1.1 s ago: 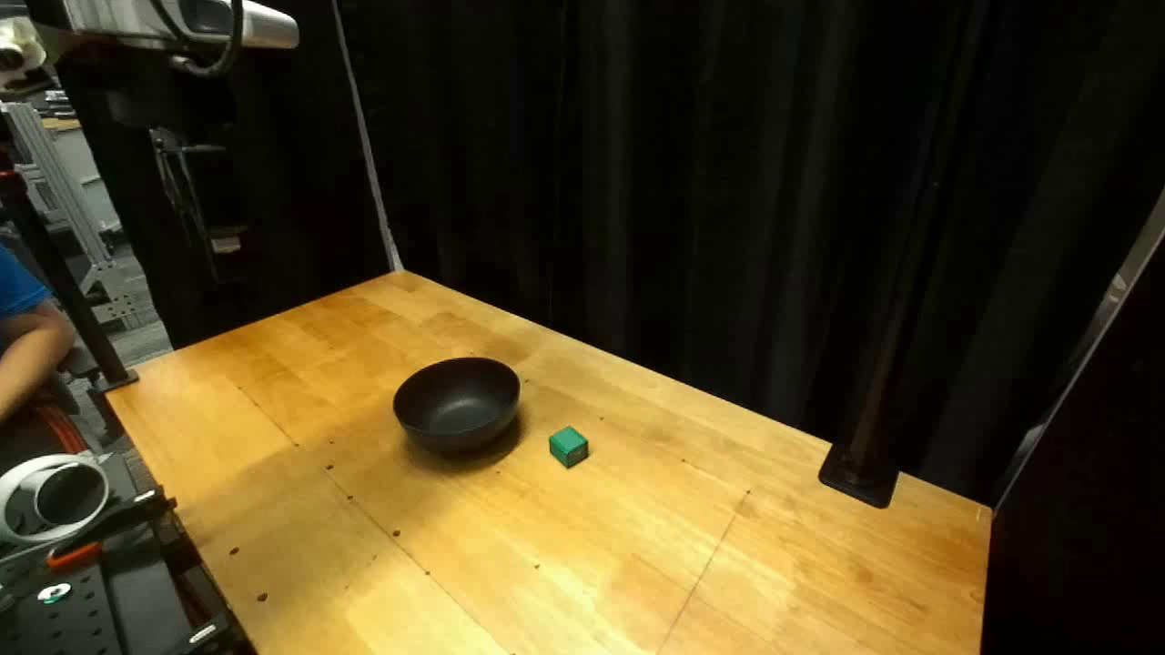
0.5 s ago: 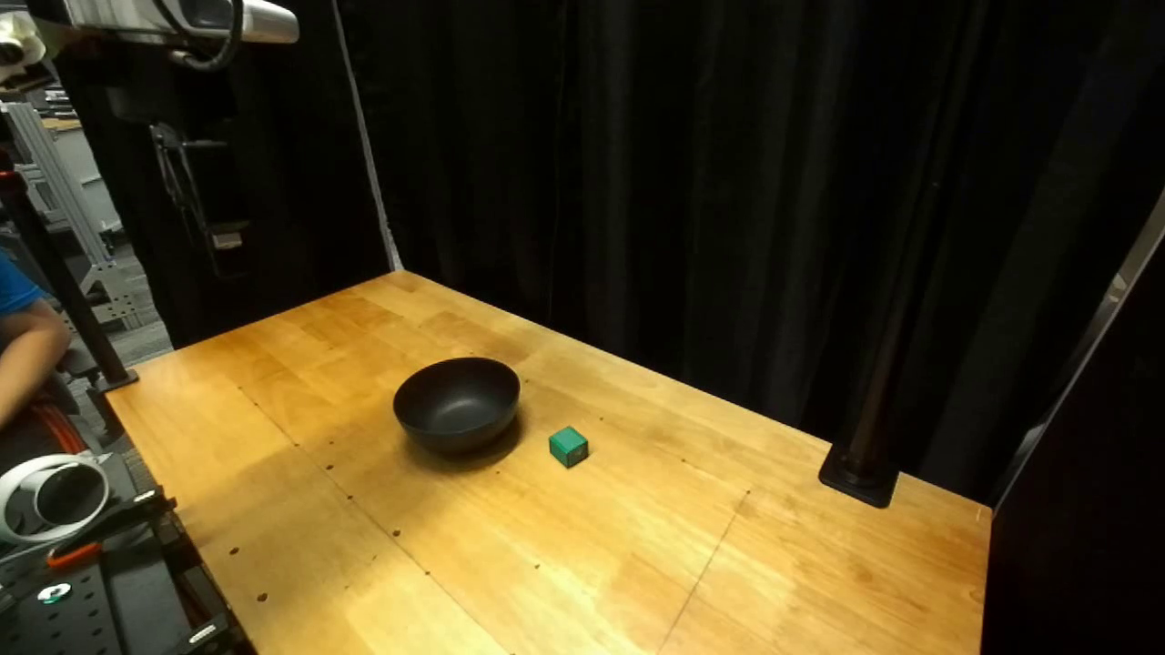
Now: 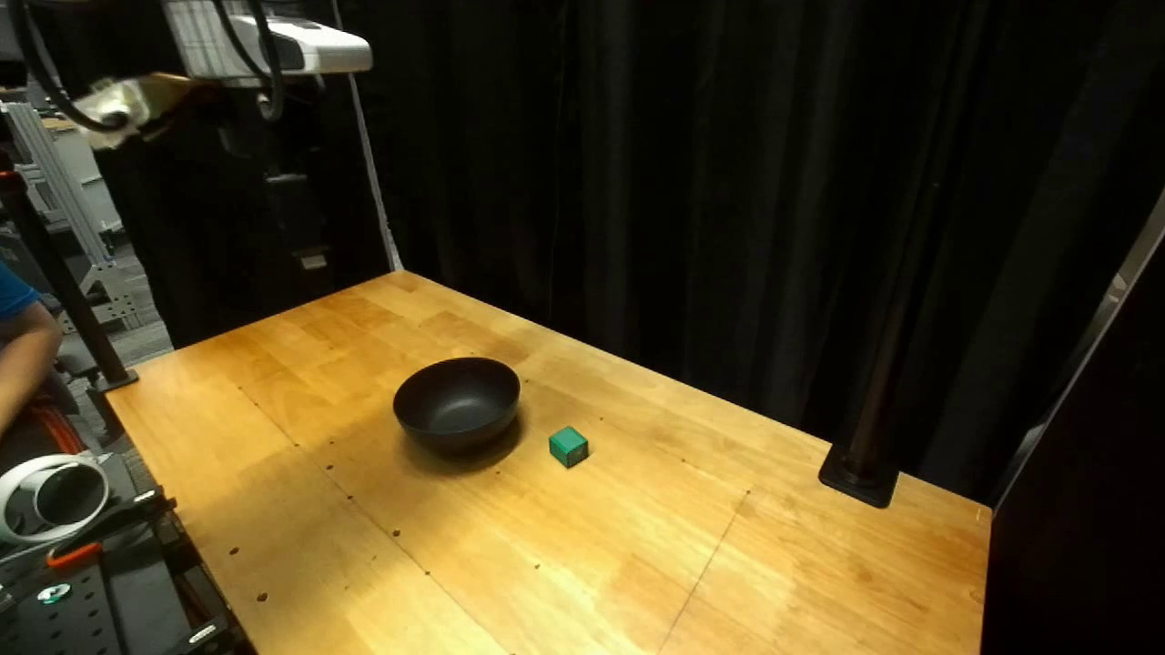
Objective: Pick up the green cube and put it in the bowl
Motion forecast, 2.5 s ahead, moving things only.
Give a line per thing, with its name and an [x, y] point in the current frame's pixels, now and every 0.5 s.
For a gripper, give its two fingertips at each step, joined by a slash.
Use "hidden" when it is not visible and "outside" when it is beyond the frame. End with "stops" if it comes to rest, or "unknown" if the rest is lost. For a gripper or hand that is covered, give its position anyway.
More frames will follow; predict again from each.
black robot gripper: [300, 249]/[315, 267] [452, 336]/[467, 355] [512, 411]/[521, 423] [540, 444]/[550, 447] [554, 455]/[566, 449] [557, 453]/[568, 446]

